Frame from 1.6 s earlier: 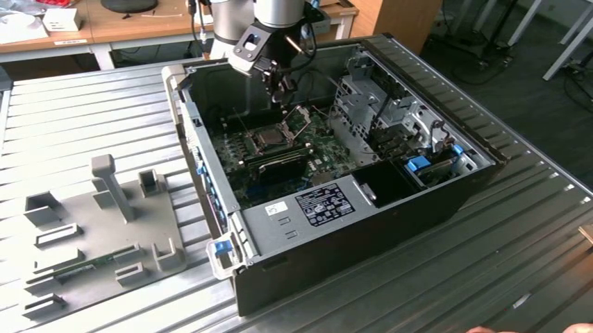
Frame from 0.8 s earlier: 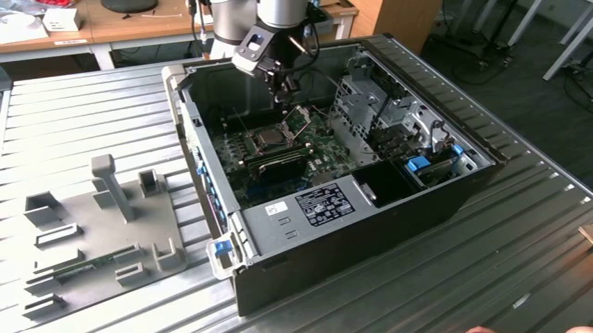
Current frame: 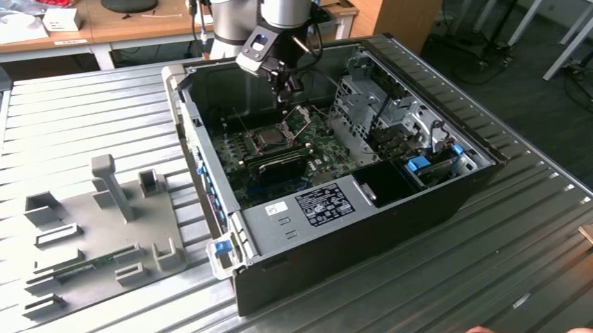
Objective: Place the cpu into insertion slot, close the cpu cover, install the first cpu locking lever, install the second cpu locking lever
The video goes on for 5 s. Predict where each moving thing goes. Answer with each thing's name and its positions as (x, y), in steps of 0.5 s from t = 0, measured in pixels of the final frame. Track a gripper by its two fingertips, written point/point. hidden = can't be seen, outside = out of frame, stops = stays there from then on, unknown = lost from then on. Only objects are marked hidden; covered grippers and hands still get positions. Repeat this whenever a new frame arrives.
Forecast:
gripper: (281, 108)/(281, 108) (283, 108)/(283, 108) (285, 108)/(285, 107) (288, 107)/(287, 107) (290, 107)/(289, 107) (292, 107)/(292, 107) (294, 106)/(294, 106) (296, 106)/(296, 106) stops

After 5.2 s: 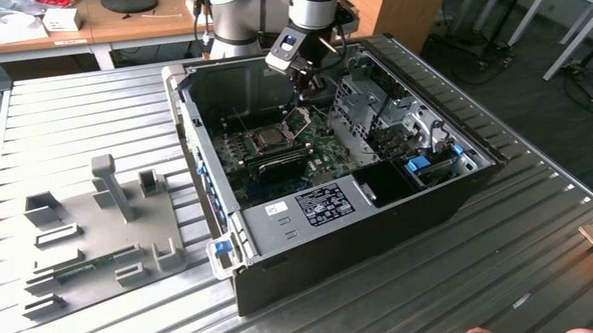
gripper: (301, 106)/(301, 105) (304, 105)/(304, 105) (307, 105)/(307, 105) (309, 104)/(309, 104) (312, 104)/(311, 104) stops

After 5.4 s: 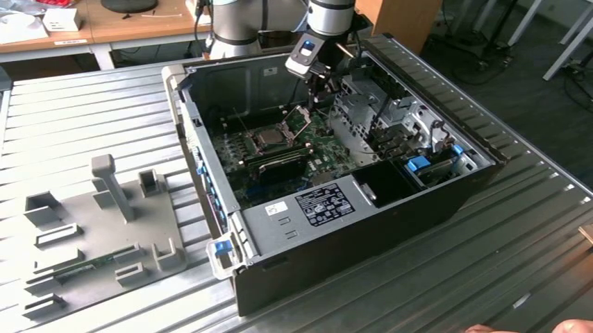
gripper: (314, 107)/(314, 107) (315, 108)/(314, 108) (314, 110)/(314, 109) (314, 111)/(314, 111) (314, 113)/(314, 113) (314, 113)/(314, 113) (313, 113)/(313, 113) (311, 114)/(311, 114) (307, 116)/(307, 116) (302, 118)/(301, 117) (297, 119)/(297, 119)

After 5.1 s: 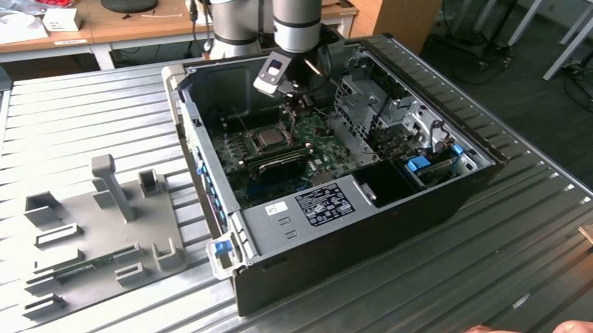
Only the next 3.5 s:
metal CPU socket cover: (286, 122) (282, 126) (278, 130) (273, 135) (270, 138) stops

